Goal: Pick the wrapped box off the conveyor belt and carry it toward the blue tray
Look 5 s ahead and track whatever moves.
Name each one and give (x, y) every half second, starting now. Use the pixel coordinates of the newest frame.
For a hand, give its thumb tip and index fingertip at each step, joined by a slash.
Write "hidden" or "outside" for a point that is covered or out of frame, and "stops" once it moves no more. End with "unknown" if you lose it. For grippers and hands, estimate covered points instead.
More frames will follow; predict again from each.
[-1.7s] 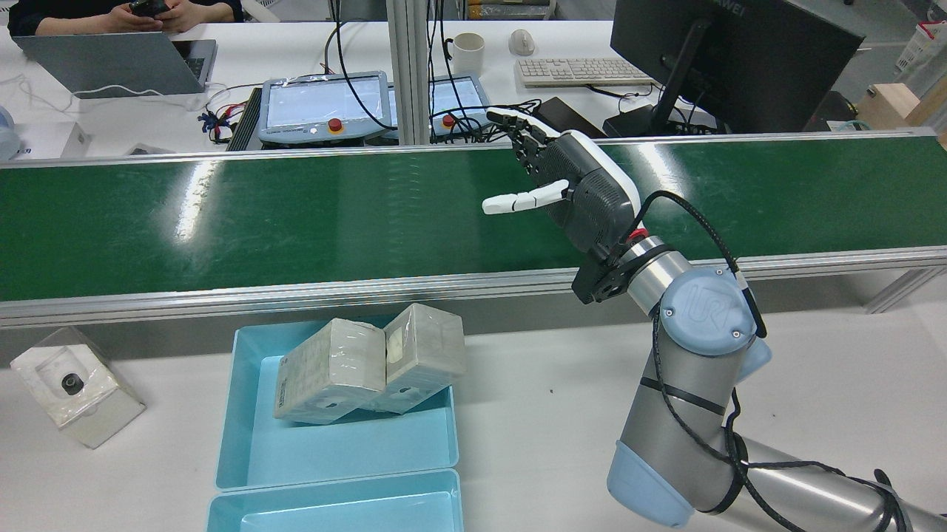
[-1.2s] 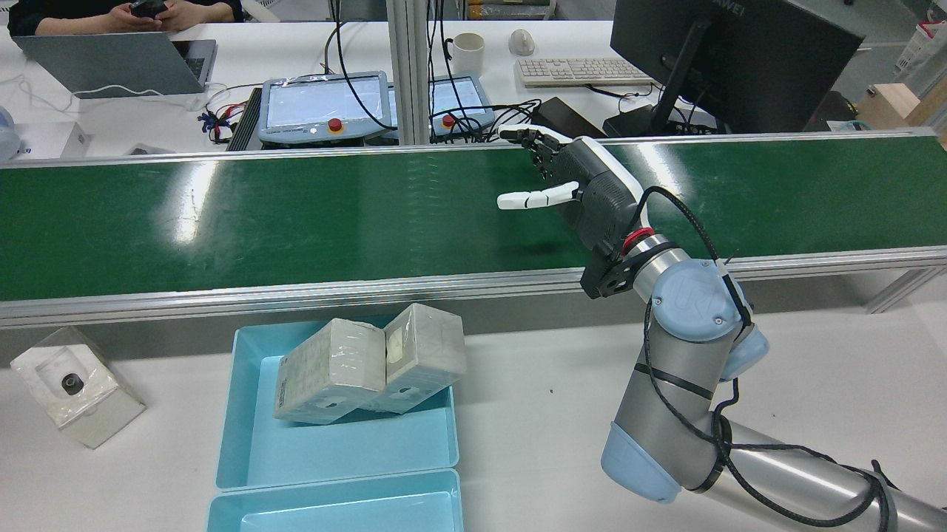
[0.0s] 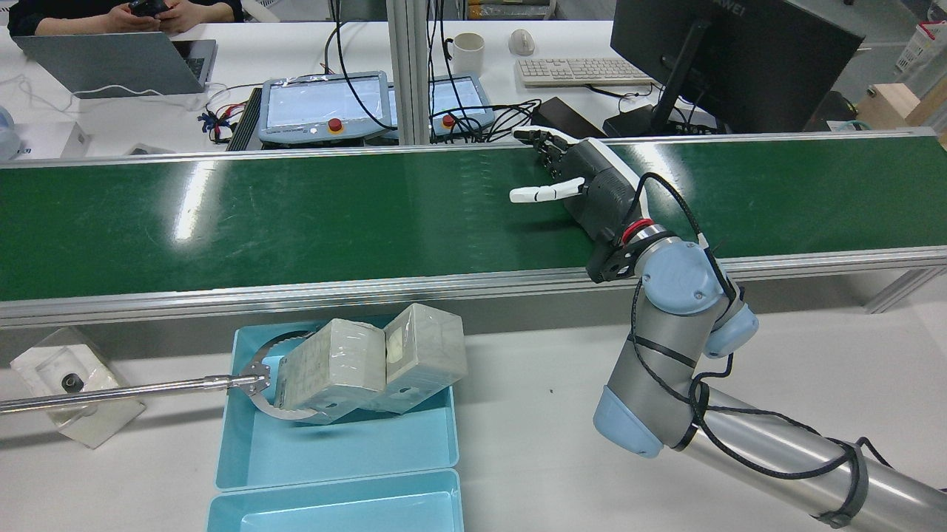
plastic-wrapped white box: hidden hidden hidden (0, 193) (0, 192) (7, 191) (28, 190) (54, 188) (79, 187) (107, 186) (138, 184)
black and white robot hand: (512, 195)/(513, 133) (509, 187)/(510, 122) (506, 179)/(507, 111) (496, 179)/(496, 110) (478, 192)/(478, 121) (472, 198)/(472, 126) (476, 195)/(475, 124) (482, 191)/(481, 122) stops

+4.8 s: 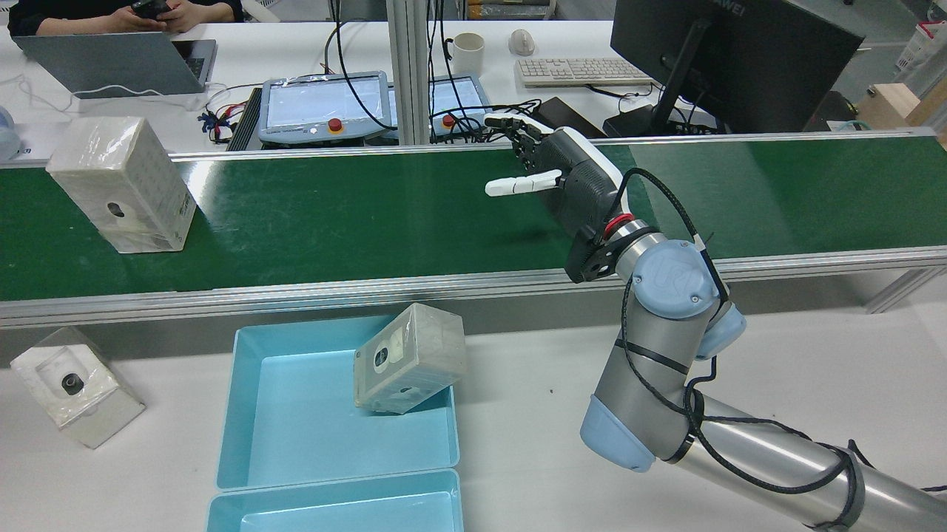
plastic-wrapped white box: (124, 185) (153, 183) (183, 182) (212, 180) (242, 179) (271, 179) (299, 178) (329, 176) (358, 176) (387, 174) (417, 173)

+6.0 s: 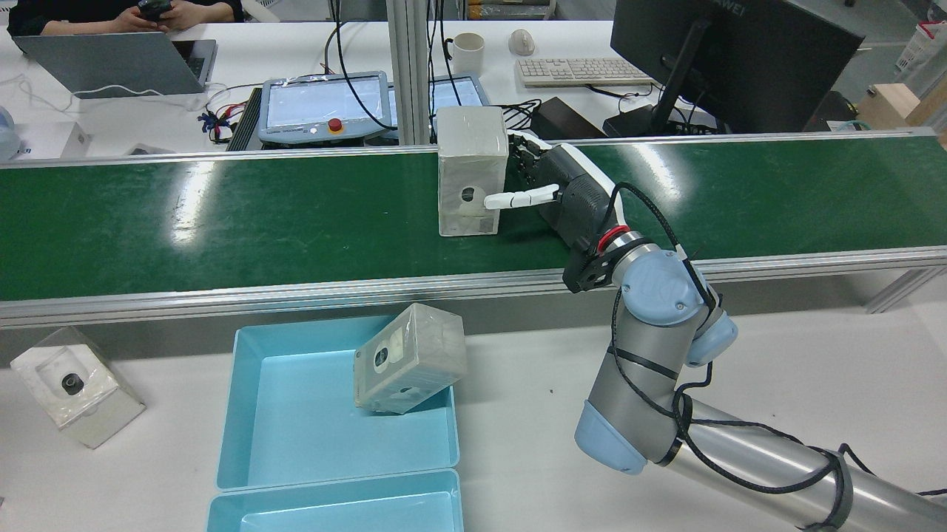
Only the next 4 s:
plastic-wrapped white box: (472, 170) (497, 169) (493, 170) (414, 144) (296, 196) (252, 216) (207, 236) (205, 240) (242, 335)
black and white robot hand: (487, 202)/(485, 137) (484, 197)/(487, 140) (491, 214)/(499, 132) (433, 198)/(418, 87) (328, 256)/(302, 131) (289, 271)/(265, 156) (250, 286)/(228, 182) (241, 290)/(225, 187) (239, 302)/(224, 184)

